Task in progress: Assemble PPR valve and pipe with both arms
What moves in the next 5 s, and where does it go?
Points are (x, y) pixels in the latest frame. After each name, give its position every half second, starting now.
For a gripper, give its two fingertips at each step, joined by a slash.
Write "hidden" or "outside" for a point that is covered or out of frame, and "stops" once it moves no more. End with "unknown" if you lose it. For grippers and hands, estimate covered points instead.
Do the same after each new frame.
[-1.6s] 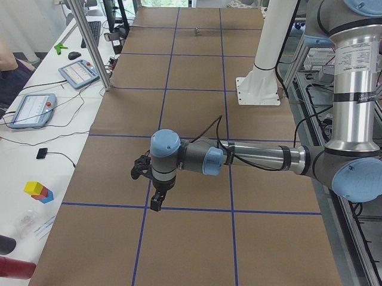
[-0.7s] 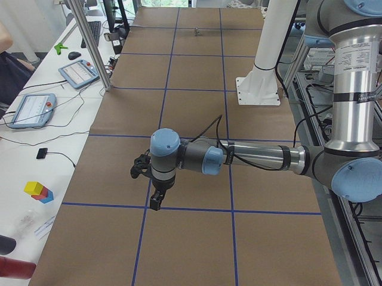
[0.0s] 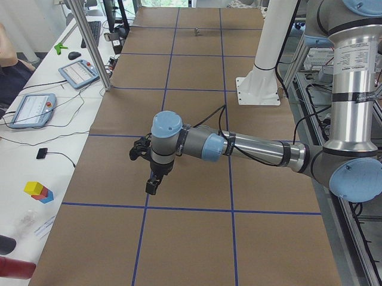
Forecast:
robot's left gripper: (153, 192)/(165, 175) (159, 163)/(169, 147) (171, 146)/(177, 131) (170, 140)/(174, 126) (173, 140)/(176, 127) (172, 144)/(175, 131) (169, 147)/(172, 134) (168, 149)/(172, 136) (166, 152)/(170, 139) (167, 152)/(171, 140) (169, 152)/(172, 141)

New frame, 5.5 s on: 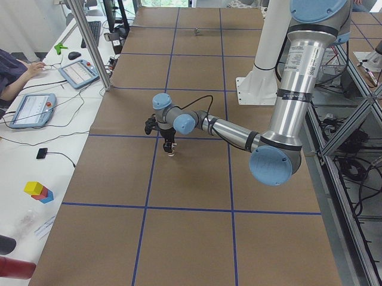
white and brass PPR valve: (171, 149) (171, 149) (171, 147) (175, 127) (179, 108) (181, 90) (182, 81) stops
robot's left gripper: (170, 153)/(173, 144) (170, 153)/(173, 144) (171, 151)/(173, 143) (171, 145)/(173, 139) (173, 114)/(174, 109) (185, 88)/(185, 84) (182, 81)/(182, 77) (182, 83)/(182, 79) stops

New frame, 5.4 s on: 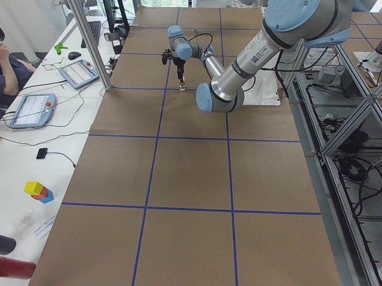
robot's left gripper: (182, 83)/(183, 74) (177, 82)/(178, 71) (170, 93)/(172, 82) (168, 100)/(170, 88) stops
robot's right gripper: (192, 7)/(193, 3) (186, 6)/(186, 1) (187, 11)/(186, 7) (191, 23)/(190, 18) (192, 25)/(192, 21) (194, 28)/(194, 23) (196, 32)/(196, 27) (198, 34)/(197, 29) (198, 35)/(198, 31) stops

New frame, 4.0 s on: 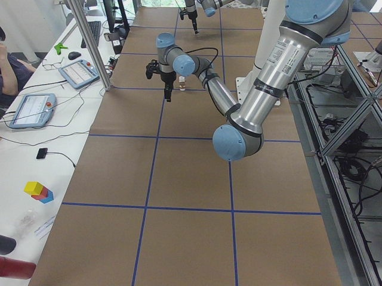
small metal pipe fitting: (197, 31) (197, 31) (197, 31) (197, 30) (195, 29) (194, 27) (188, 26) (179, 25) (175, 37) (175, 51) (178, 60)
robot's left gripper: (169, 102)/(172, 90) (169, 102)/(171, 90) (169, 103)/(171, 91) (169, 103)/(171, 91) (169, 103)/(171, 91) (169, 103)/(171, 91) (169, 103)/(171, 91) (169, 106)/(172, 94) (166, 116)/(172, 105) (165, 121)/(171, 109) (166, 123)/(171, 111)
robot's right gripper: (198, 35)/(198, 31) (198, 35)/(198, 31) (198, 34)/(198, 32) (198, 34)/(198, 32) (198, 34)/(198, 33) (197, 32)/(197, 30) (188, 24)/(188, 22) (177, 22)/(179, 21) (173, 37)/(175, 36) (173, 51)/(176, 49) (177, 64)/(180, 62)

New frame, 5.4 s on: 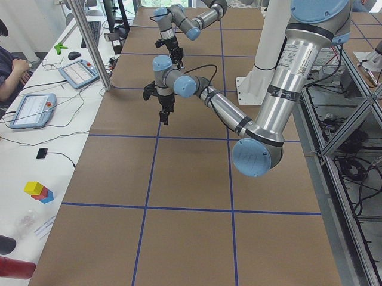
robot's right gripper: (180, 69)/(182, 67) (181, 71)/(184, 69) (179, 73)/(182, 71) (179, 74)/(181, 72) (180, 75)/(183, 73) (181, 75)/(183, 73) stops

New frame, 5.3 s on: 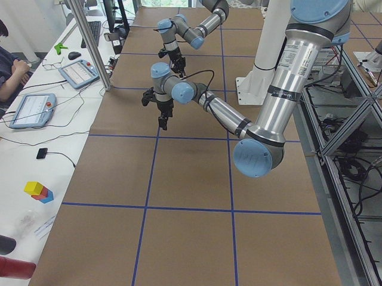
robot's left gripper: (165, 130)/(171, 118) (165, 130)/(170, 118) (165, 130)/(170, 118) (162, 130)/(168, 118) (149, 143)/(158, 130) (148, 158)/(158, 144) (142, 186)/(154, 169) (146, 203)/(157, 183) (151, 211)/(161, 191) (151, 209)/(159, 189) (152, 209)/(160, 188)
robot's right gripper: (182, 78)/(184, 76) (180, 79)/(185, 73) (178, 78)/(185, 71) (169, 61)/(177, 56) (162, 33)/(168, 30) (173, 19)/(174, 14) (185, 10)/(184, 5) (191, 11)/(191, 7) (191, 12)/(191, 7) (187, 9)/(188, 5) (187, 9)/(188, 5)

